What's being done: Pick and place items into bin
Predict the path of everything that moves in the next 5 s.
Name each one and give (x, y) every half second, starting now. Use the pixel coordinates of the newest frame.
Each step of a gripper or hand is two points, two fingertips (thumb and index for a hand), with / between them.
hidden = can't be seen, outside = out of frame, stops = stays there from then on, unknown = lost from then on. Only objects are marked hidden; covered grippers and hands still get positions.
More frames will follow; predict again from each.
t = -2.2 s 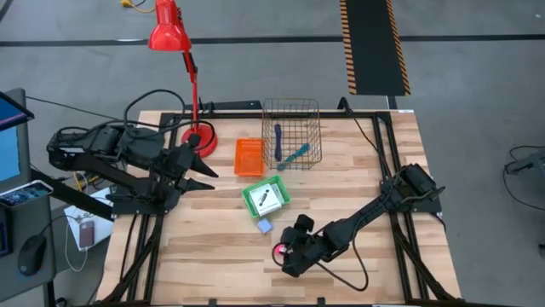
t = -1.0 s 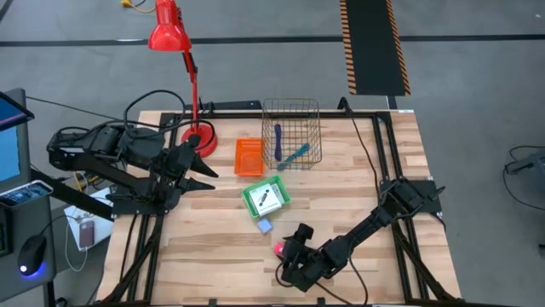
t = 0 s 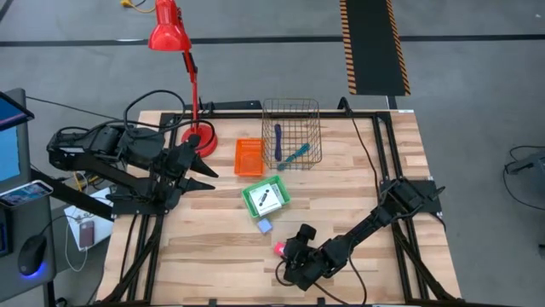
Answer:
pink block: (280, 249) (279, 248) (279, 248) (270, 250) (261, 215) (253, 179) (244, 144) (245, 145) (245, 146) hidden (252, 149)
robot's right gripper: (282, 256)/(287, 241) (283, 253)/(285, 246) (282, 253)/(285, 246) (273, 253)/(275, 245) (257, 219)/(258, 211) (249, 174)/(251, 166) (251, 152)/(253, 144) (248, 149)/(250, 140) (248, 149)/(250, 140) (249, 149)/(250, 142) (273, 162)/(274, 155)

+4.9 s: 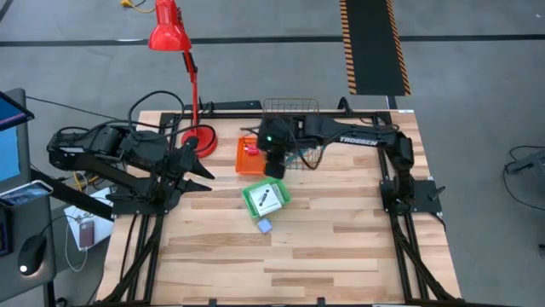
robot's left gripper: (215, 179)/(212, 189) (218, 195)/(215, 204) (238, 216)/(234, 224) (258, 230)/(253, 236) (270, 231)/(264, 238) (272, 225)/(262, 233) (273, 224)/(263, 231) (276, 227)/(266, 234) (273, 222)/(262, 229) (274, 219)/(263, 226) (278, 216)/(268, 223)
robot's right gripper: (265, 155)/(267, 148) (302, 194)/(302, 186) (315, 211)/(316, 203) (325, 217)/(325, 209) (325, 218)/(325, 209) (325, 218)/(326, 209) (327, 222)/(327, 213) stops

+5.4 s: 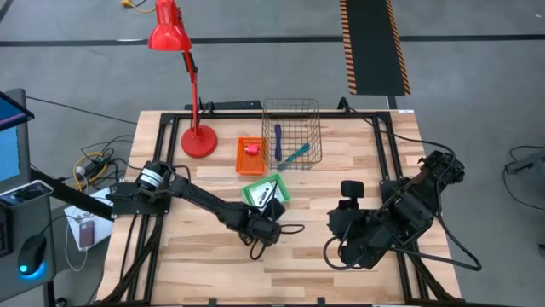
robot's left gripper: (276, 216)/(267, 226) (270, 228)/(260, 237) (271, 238)/(261, 247) (273, 233)/(264, 245) stops

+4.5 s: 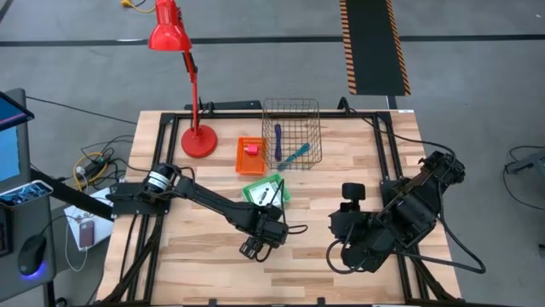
robot's left gripper: (270, 230)/(263, 242) (270, 231)/(263, 243) (270, 231)/(263, 244) (266, 233)/(258, 245) (265, 235)/(259, 246) (255, 235)/(250, 244) (246, 178)/(243, 188) (249, 144)/(249, 154) (255, 145)/(255, 155) (250, 150)/(249, 161) (251, 149)/(251, 160)

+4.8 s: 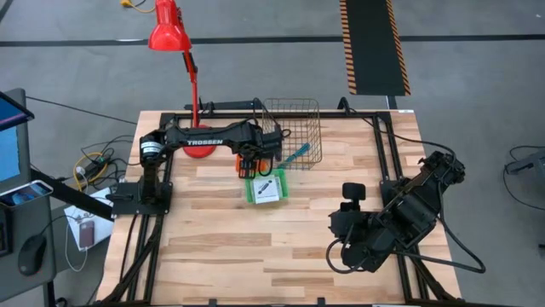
robot's left gripper: (250, 150)/(249, 161) (251, 149)/(251, 160) (253, 154)/(252, 165) (253, 153)/(252, 164) (252, 150)/(251, 162) (251, 154)/(251, 167) (245, 156)/(246, 173) (236, 180)/(236, 195) (226, 189)/(226, 203) (221, 190)/(222, 203) (221, 190)/(222, 203)
robot's right gripper: (330, 226)/(330, 217) (330, 226)/(330, 217) (330, 226)/(330, 217) (330, 226)/(330, 217) (330, 226)/(330, 217) (331, 229)/(330, 220) (324, 216)/(323, 206) (350, 179)/(347, 170) (355, 189)/(351, 181) (354, 199)/(350, 192) (346, 207)/(343, 200)

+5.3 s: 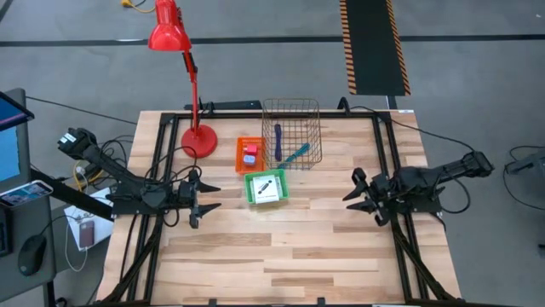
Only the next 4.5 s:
human hand: outside outside outside outside outside outside (12, 250)/(24, 240) (20, 245)/(35, 234) stops
robot's left gripper: (221, 190)/(222, 203) (221, 191)/(222, 205) (217, 195)/(216, 209) (210, 181)/(210, 194) (209, 175)/(210, 188) stops

